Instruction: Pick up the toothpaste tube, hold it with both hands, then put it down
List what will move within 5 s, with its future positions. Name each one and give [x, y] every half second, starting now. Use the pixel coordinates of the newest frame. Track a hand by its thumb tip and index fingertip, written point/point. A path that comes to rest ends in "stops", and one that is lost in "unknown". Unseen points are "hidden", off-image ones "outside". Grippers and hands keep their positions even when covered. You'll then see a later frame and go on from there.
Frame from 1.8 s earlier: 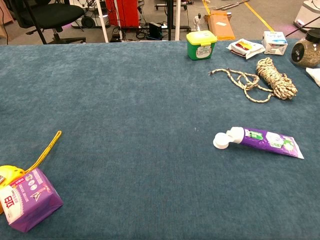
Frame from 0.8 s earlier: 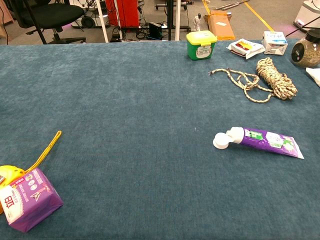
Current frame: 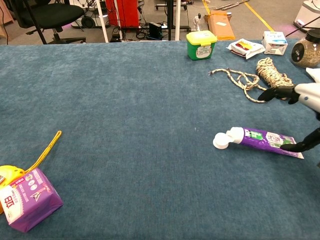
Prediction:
purple toothpaste tube: [260, 140] [260, 140] [259, 136] [259, 132] [259, 132] [260, 133] [265, 133] [271, 130] [269, 125] [263, 119] [255, 108]
right robot hand: [282, 147]/[259, 99] [275, 155]/[254, 115] [270, 148]/[251, 115] [264, 143]/[249, 116] [258, 142]/[249, 121] [256, 143]/[251, 124] [258, 142]/[258, 124] [256, 138]/[263, 121] [251, 134]/[262, 116] [246, 128]/[257, 109] [239, 119]/[250, 98]

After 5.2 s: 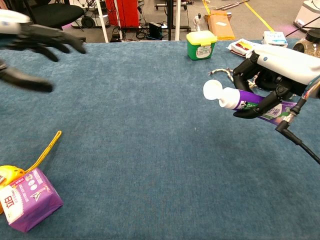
purple toothpaste tube: [253, 104] [256, 102] [253, 99] [244, 96] [248, 99] [251, 101] [248, 106] [238, 104] [231, 97] [224, 92] [222, 89]
left robot hand: [50, 88]/[84, 52] [167, 46]/[169, 68] [200, 53]/[191, 69] [222, 49]/[207, 70] [230, 49]/[213, 74] [234, 48]/[216, 77] [235, 24]/[213, 39] [238, 7]/[225, 34] [239, 0]/[234, 28] [258, 0]/[246, 31] [256, 0]/[242, 24]
right robot hand: [235, 115]/[247, 93] [235, 113]/[250, 91] [232, 110]/[247, 87] [224, 107]/[239, 84] [228, 109]/[241, 87] [231, 108]/[242, 87] [227, 111]/[238, 88] [218, 107]/[230, 81] [211, 99]/[222, 71] [202, 94]/[214, 65] [198, 89]/[212, 61]

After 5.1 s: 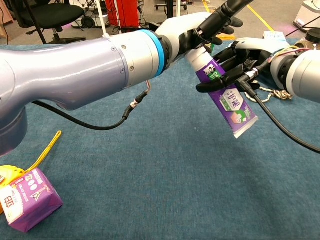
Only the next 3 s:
purple toothpaste tube: [222, 89] [224, 87] [227, 85] [234, 95] [251, 114] [246, 132] [242, 136]
left robot hand: [256, 0]/[242, 23] [253, 0]/[241, 20] [252, 0]/[241, 18] [215, 0]/[215, 4] [155, 0]/[162, 2] [95, 0]/[110, 9] [21, 4]/[39, 15]
right robot hand: [198, 88]/[211, 61] [199, 85]/[212, 57] [199, 81]/[214, 54] [207, 94]/[220, 66] [224, 117]/[233, 93] [238, 132]/[225, 92] [264, 95]/[252, 80]

